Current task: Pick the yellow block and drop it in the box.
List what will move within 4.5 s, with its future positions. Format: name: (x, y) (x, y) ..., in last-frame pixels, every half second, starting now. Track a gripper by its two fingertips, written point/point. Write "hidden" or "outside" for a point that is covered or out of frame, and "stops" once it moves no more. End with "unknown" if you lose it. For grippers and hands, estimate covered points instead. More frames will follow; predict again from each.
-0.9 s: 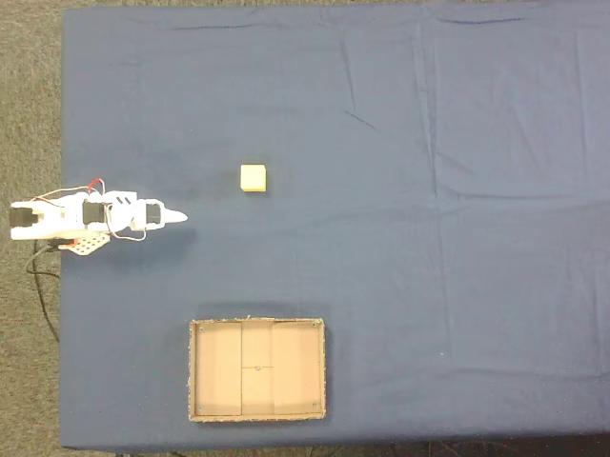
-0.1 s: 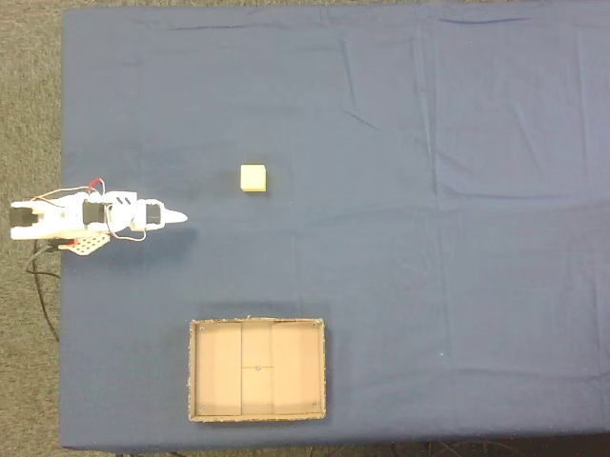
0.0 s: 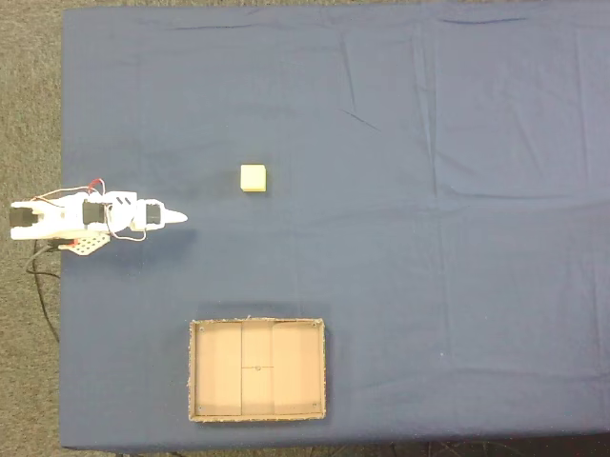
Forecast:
yellow block: (253, 178) (253, 178) (253, 178) (253, 177) (246, 246) (236, 333) (241, 374) (251, 380) stops
gripper: (189, 217)/(189, 217) (210, 195)/(185, 201) (237, 177)/(210, 184) (245, 181)/(222, 186) (242, 204)/(227, 208) (220, 373)/(206, 368) (233, 361)/(208, 355) (192, 224)/(192, 224) (189, 214)/(189, 214) (189, 215)/(189, 215)

